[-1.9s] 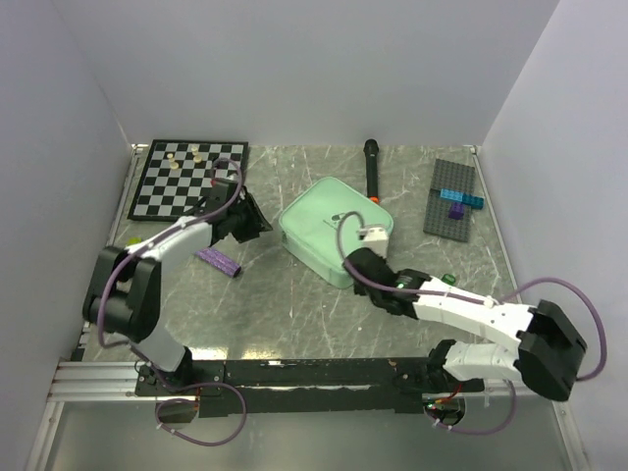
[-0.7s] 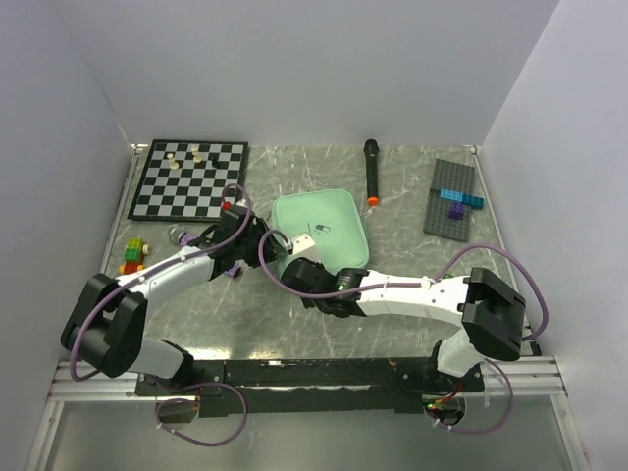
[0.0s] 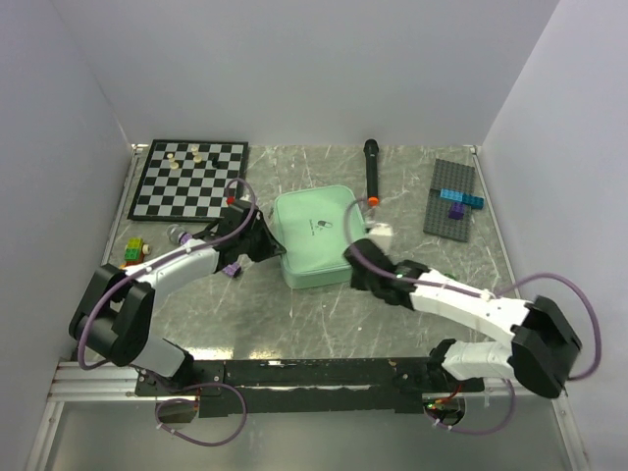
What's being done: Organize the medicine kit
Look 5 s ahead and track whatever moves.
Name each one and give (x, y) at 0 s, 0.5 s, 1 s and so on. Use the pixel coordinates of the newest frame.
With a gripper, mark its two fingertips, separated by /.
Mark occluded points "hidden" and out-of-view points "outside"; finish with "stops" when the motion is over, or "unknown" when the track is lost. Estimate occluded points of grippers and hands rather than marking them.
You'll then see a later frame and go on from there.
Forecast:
mint green medicine case: (319, 236) (317, 236) (309, 233) (304, 232) (304, 232) (310, 230) (317, 228) (318, 233) (312, 239) stops
robot's left gripper: (281, 250)/(281, 250) (273, 244)/(273, 244) (236, 208)/(249, 199) (276, 267)/(296, 257) (279, 267)/(295, 258) (278, 263)/(290, 256) (281, 256)/(290, 251) (265, 235)/(271, 231) (259, 210)/(263, 207) (262, 250)/(288, 236) (262, 273)/(289, 257)
robot's right gripper: (358, 275)/(358, 275) (361, 272)/(361, 272) (320, 283)/(320, 283) (319, 283)/(319, 283) (318, 283)/(318, 283) (329, 279)/(329, 279) (355, 251)/(355, 251) (370, 249)/(370, 249) (339, 279)/(339, 279) stops

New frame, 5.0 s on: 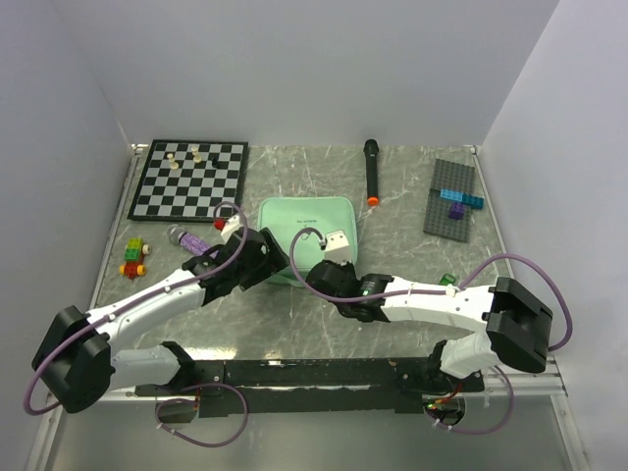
mint green medicine case: (307, 241) (312, 238) (320, 233) (331, 228) (334, 227) (334, 227) (334, 227) (332, 227) (324, 230) (315, 231) (307, 230)
robot's left gripper: (262, 275)/(289, 259) (264, 271)/(286, 257) (268, 236)/(268, 236) (276, 226)/(276, 226) (243, 249)/(261, 235) (278, 269)/(301, 257) (289, 267)/(311, 254) (299, 255)/(299, 255) (282, 251)/(282, 251) (261, 243)/(261, 243) (253, 237)/(253, 237)
robot's right gripper: (336, 278)/(336, 278) (335, 280)/(335, 280) (347, 283)/(347, 283) (360, 275)/(360, 275) (363, 273)/(363, 273) (363, 272)/(363, 272) (361, 274)/(361, 274) (354, 277)/(354, 277) (374, 258)/(374, 258) (372, 250)/(372, 250) (364, 254)/(364, 254)

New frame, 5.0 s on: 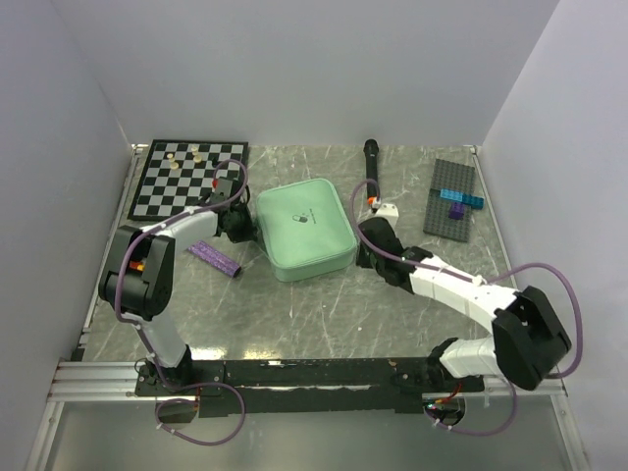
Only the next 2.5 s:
robot's left gripper: (253, 237)/(253, 237) (254, 235)/(254, 235) (241, 239)/(254, 233) (221, 229)/(246, 214) (198, 246)/(225, 228) (195, 244)/(222, 226)
robot's right gripper: (364, 252)/(364, 252) (365, 233)/(365, 233) (376, 235)/(388, 237) (379, 227)/(401, 231) (391, 242)/(413, 246) (373, 229)/(397, 230)

